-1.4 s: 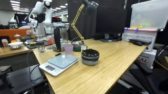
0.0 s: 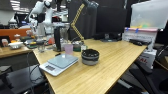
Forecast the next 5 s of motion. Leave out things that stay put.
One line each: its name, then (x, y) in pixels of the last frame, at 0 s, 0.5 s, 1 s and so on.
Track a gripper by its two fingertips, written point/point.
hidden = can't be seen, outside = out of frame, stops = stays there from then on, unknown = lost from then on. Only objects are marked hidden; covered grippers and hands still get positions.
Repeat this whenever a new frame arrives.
black glossy pot lid: (90, 53) (90, 53) (90, 53) (90, 53) (90, 53) (90, 53) (90, 53) (90, 53) (90, 53) (91, 54) (93, 44)
black robot gripper: (59, 11)/(68, 8) (69, 19)/(76, 17) (78, 26)/(81, 26) (84, 32)/(82, 31) (84, 36)/(83, 34) (86, 45)/(87, 43) (88, 51)/(89, 48) (90, 52)/(90, 49) (90, 52)/(91, 50) (91, 52)/(91, 50) (93, 43)/(93, 42)

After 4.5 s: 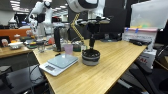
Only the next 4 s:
black glossy pot lid: (91, 54) (94, 44) (101, 39) (92, 50) (84, 60) (77, 69) (84, 73) stops
black robot gripper: (91, 52)/(91, 50) (93, 43)/(93, 41) (100, 38)/(100, 37) (92, 48)/(92, 47) (83, 57)/(85, 57) (76, 66)/(79, 66) (81, 63)/(87, 60) (84, 47)/(90, 44) (88, 26)/(91, 25)

